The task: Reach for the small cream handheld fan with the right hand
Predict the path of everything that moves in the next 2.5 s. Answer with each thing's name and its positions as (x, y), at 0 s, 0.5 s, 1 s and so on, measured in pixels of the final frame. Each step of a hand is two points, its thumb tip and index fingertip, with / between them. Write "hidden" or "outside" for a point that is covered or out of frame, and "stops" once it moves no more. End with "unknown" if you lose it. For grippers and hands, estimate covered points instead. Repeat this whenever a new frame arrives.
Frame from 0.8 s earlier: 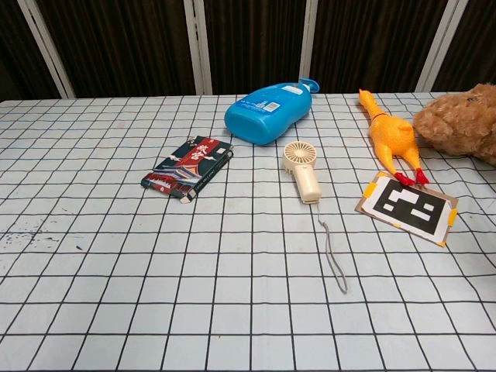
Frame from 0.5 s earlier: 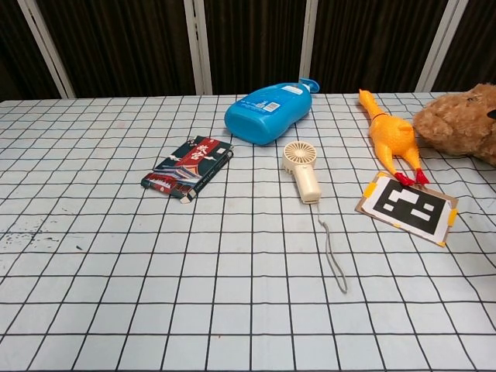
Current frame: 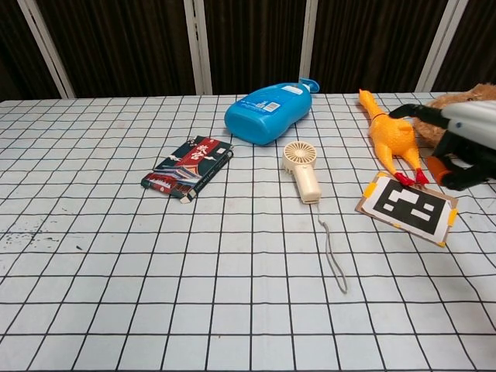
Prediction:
five-fingered robot hand: (431, 161)/(391, 115) (343, 192)/(314, 160) (329, 193)/(304, 164) (330, 195)/(304, 164) (332, 201)/(305, 167) (319, 160)/(294, 126)

